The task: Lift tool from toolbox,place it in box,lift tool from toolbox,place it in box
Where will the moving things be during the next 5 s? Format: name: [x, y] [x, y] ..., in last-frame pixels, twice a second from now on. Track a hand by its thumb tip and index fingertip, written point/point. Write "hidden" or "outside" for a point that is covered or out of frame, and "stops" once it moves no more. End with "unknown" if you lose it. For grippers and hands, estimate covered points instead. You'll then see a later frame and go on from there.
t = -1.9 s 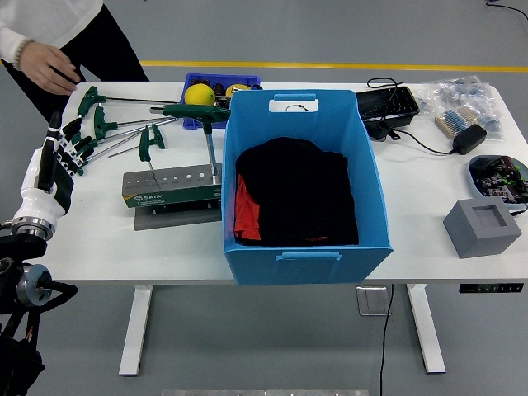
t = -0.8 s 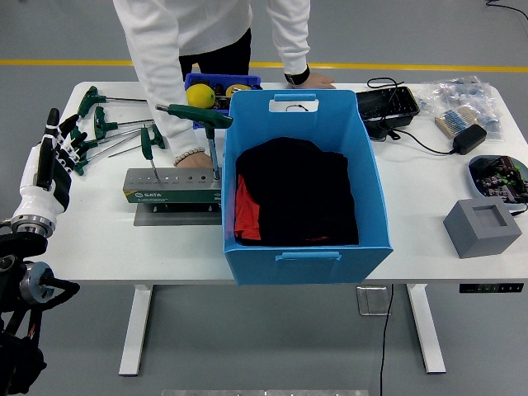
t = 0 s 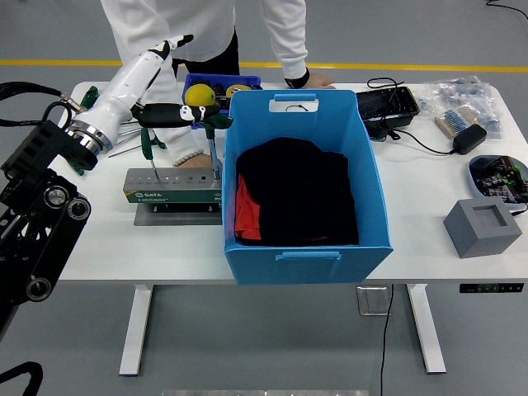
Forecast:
large green T-handle hex key: [205, 140] [205, 140] [205, 140] [205, 140] [205, 140] [205, 140] [205, 140] [205, 140] [208, 137] [209, 130] [210, 118]
white and black robot hand: [219, 109]/[192, 37] [238, 144]/[229, 73] [233, 147]/[228, 89] [228, 144]/[213, 100] [226, 144]/[209, 102] [223, 146]/[204, 108] [221, 147]/[200, 111] [222, 148]/[200, 112] [226, 145]/[204, 109] [230, 133]/[204, 98] [235, 112]/[203, 82]

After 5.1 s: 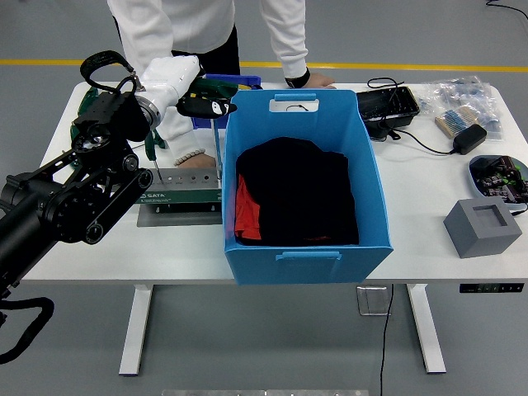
large green T-handle hex key: [210, 116] [210, 101] [211, 80] [237, 73] [298, 91] [302, 167] [304, 174] [314, 172] [314, 171] [283, 177] [283, 177]
white and black robot hand: [236, 107]/[203, 79] [229, 91]/[204, 62] [224, 72]/[205, 40] [246, 68]/[230, 31] [305, 86]/[293, 46] [315, 161]/[311, 128] [314, 172]/[313, 140] [325, 171]/[327, 134] [341, 164]/[339, 127] [349, 148]/[344, 111] [353, 143]/[349, 104]

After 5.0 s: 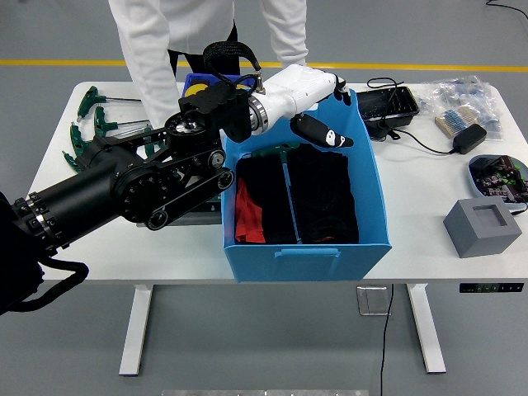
small green T-handle hex key: [152, 153] hidden [152, 154] [151, 155] [151, 155] [151, 155] [151, 155] [151, 155] [151, 154] [152, 141] [153, 130]
white and black robot hand: [353, 143]/[349, 104] [305, 125]/[296, 88] [237, 94]/[218, 64] [160, 72]/[139, 60] [105, 110]/[103, 117] [106, 142]/[125, 157] [119, 149]/[143, 164] [127, 142]/[152, 158] [130, 127]/[159, 146] [125, 104]/[161, 125] [143, 88]/[163, 112]
human hand with bead bracelet on the left: [214, 165]/[206, 177] [190, 166]/[180, 170] [191, 167]/[177, 175] stops

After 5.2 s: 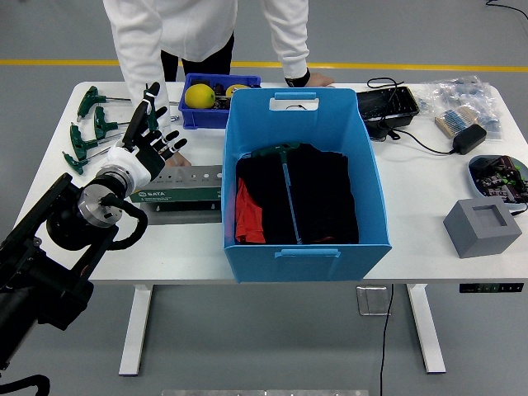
small green T-handle hex key: [154, 126] [149, 128] [152, 126] [187, 112] [258, 132] [283, 178] [293, 220] [290, 228] stops
white and black robot hand: [157, 83]/[165, 109] [170, 88]/[167, 113] [184, 90]/[175, 114] [222, 83]/[210, 106] [291, 119]/[270, 115] [302, 181]/[290, 150] [312, 215]/[311, 158] [328, 198]/[318, 134] [248, 122]/[231, 95] [161, 98]/[151, 98] [135, 115]/[130, 120]
human hand with bead bracelet on the left: [191, 166]/[179, 175] [187, 165]/[173, 172] [166, 146]/[148, 150] [93, 55]/[71, 63] [89, 2]/[75, 2] outside outside outside outside outside outside
human hand with black watch on the right: [301, 91]/[333, 88] [301, 91]/[333, 88] [301, 89]/[332, 87] [283, 77]/[309, 79] [197, 52]/[210, 54] [101, 35]/[118, 40] outside outside outside outside outside

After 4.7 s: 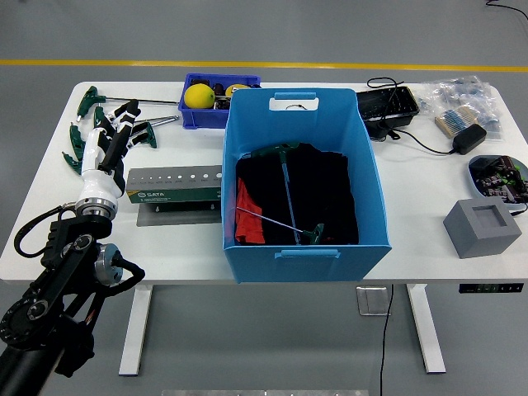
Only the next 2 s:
white and black robot hand: [135, 101]/[130, 105] [135, 125]/[130, 130] [124, 127]/[126, 133] [107, 131]/[123, 132] [108, 129]/[121, 133]

